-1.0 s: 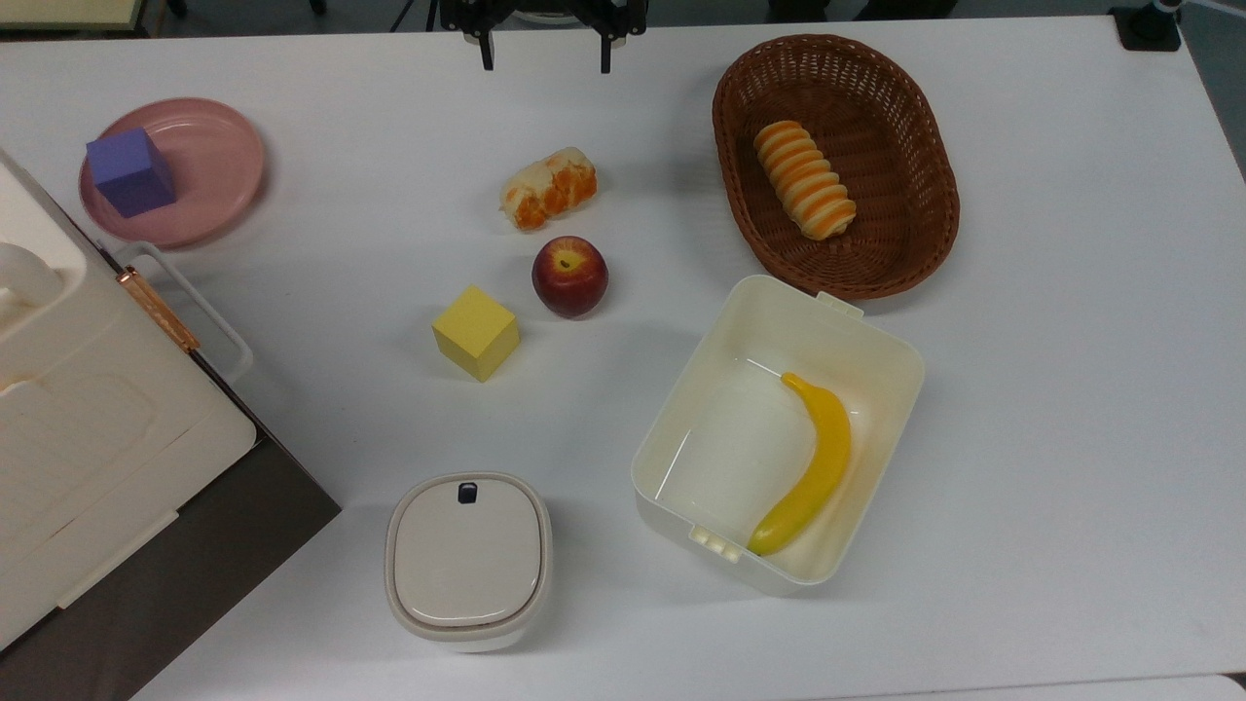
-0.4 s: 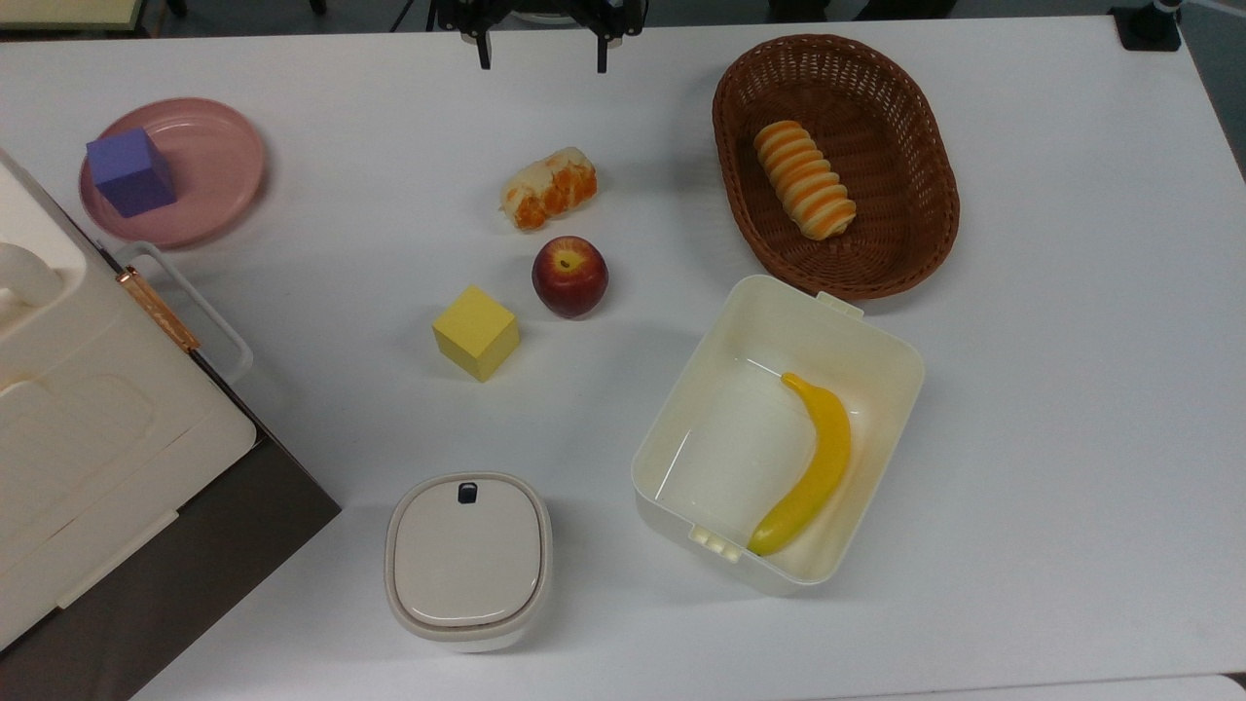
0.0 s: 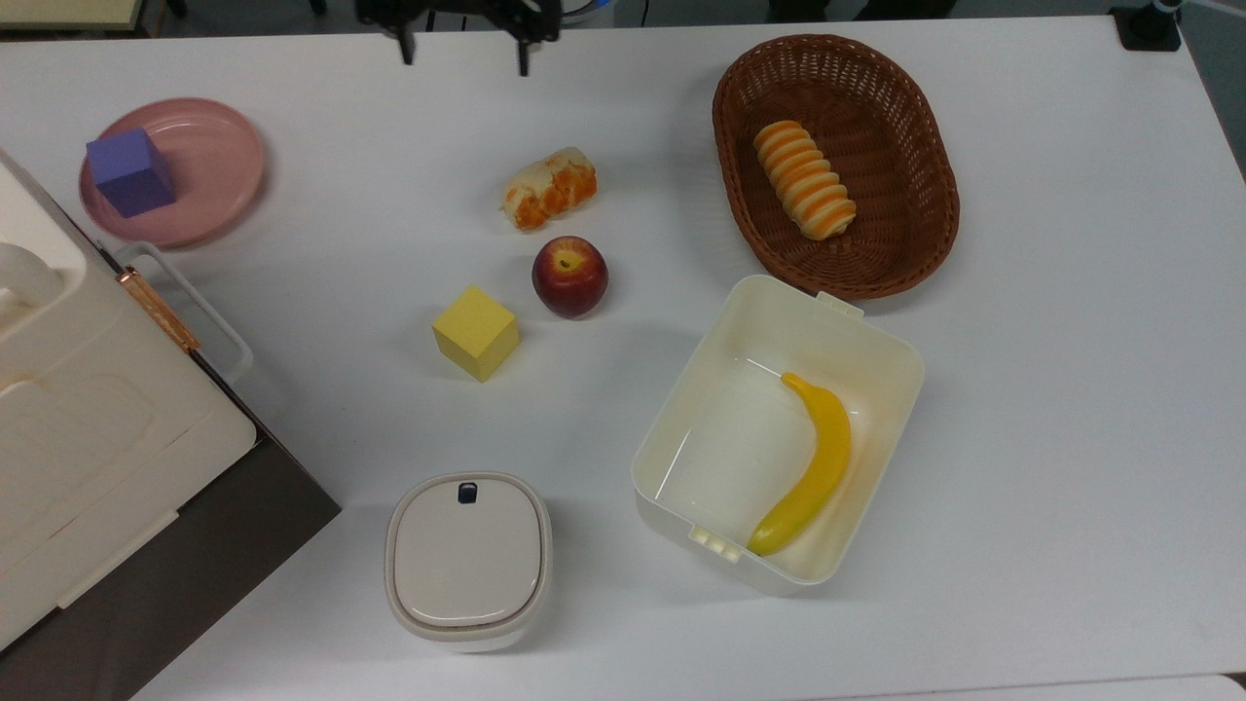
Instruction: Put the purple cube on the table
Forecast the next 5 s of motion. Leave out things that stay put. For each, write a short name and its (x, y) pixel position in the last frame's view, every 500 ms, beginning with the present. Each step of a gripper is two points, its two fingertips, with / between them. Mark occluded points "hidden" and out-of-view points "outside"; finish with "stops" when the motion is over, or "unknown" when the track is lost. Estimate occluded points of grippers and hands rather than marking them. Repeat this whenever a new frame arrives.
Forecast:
purple cube: (132, 173) (132, 173) (132, 173) (132, 173) (132, 173) (131, 171) (125, 159) (220, 183) (373, 248) (385, 301) (364, 319)
gripper: (415, 56)/(521, 66) (239, 42)/(346, 44) (106, 80)/(207, 72) (68, 121)/(163, 108) (73, 149)/(159, 132) (103, 187)/(174, 171) (97, 167)/(151, 157) (193, 194)/(249, 189) (362, 247)/(421, 249) (355, 245)/(446, 249) (428, 209)/(529, 217)

